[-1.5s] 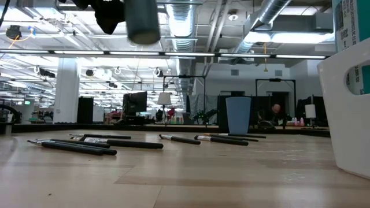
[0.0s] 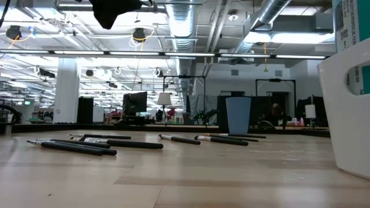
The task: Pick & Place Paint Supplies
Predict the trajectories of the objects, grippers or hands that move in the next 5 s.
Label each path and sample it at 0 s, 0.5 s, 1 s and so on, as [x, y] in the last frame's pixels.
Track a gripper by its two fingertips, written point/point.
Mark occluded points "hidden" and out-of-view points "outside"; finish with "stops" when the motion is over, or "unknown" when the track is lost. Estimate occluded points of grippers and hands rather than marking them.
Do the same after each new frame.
robot's left gripper: [141, 4]/outside [142, 1]/outside outside outside outside outside outside outside outside outside outside

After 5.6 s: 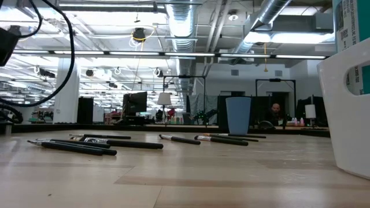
blue paint bottle: hidden hidden hidden [43, 24] [111, 7] [139, 6] [147, 5] [151, 8] [149, 7] [148, 9] [147, 11]
robot's left gripper: outside outside outside [65, 24]/[60, 2] [134, 12]/outside [157, 13]/outside [162, 8]/outside [164, 11]/outside [164, 10]/outside [162, 14]/outside [163, 15]/outside
robot's right gripper: outside outside outside outside outside outside outside outside/[157, 5] outside/[157, 1] outside/[158, 0] outside/[161, 3]

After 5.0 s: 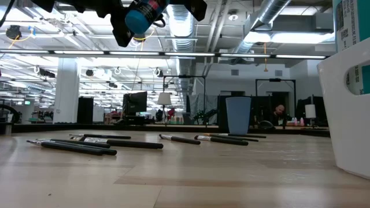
blue paint bottle: [147, 11] [169, 12] [248, 4] hidden hidden hidden hidden hidden hidden hidden hidden
robot's left gripper: [163, 15]/outside [160, 9]/outside [146, 6]/outside outside outside stops
robot's right gripper: outside/[161, 3] outside/[172, 2] outside outside outside outside outside outside outside outside outside

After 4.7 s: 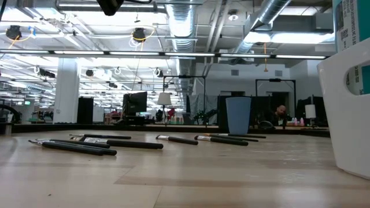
robot's right gripper: outside outside outside outside outside outside outside outside outside [359, 51]/outside [357, 83]/outside

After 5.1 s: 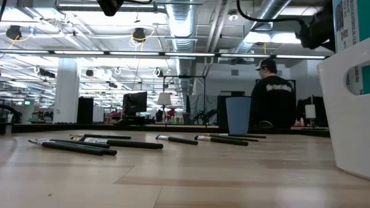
robot's right gripper: [360, 86]/outside [368, 96]/outside [367, 90]/outside outside outside outside outside outside outside outside [286, 28]/[289, 37]

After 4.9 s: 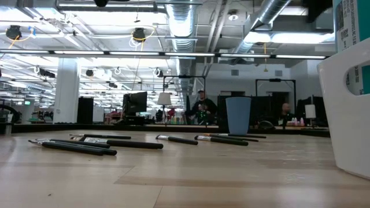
robot's left gripper: outside outside outside outside outside outside [131, 12]/[130, 1] [172, 50]/[172, 50] [207, 66]/[211, 61] [224, 88]/[233, 83] [229, 100]/[239, 97]
robot's right gripper: [304, 13]/[307, 25] [254, 82]/[259, 84] [236, 121]/[240, 119] [235, 139]/[239, 137] [232, 127]/[234, 127] [231, 107]/[232, 107] [251, 93]/[251, 93] [262, 53]/[262, 53] [271, 44]/[271, 44] [274, 42]/[274, 42] [278, 40]/[278, 40]

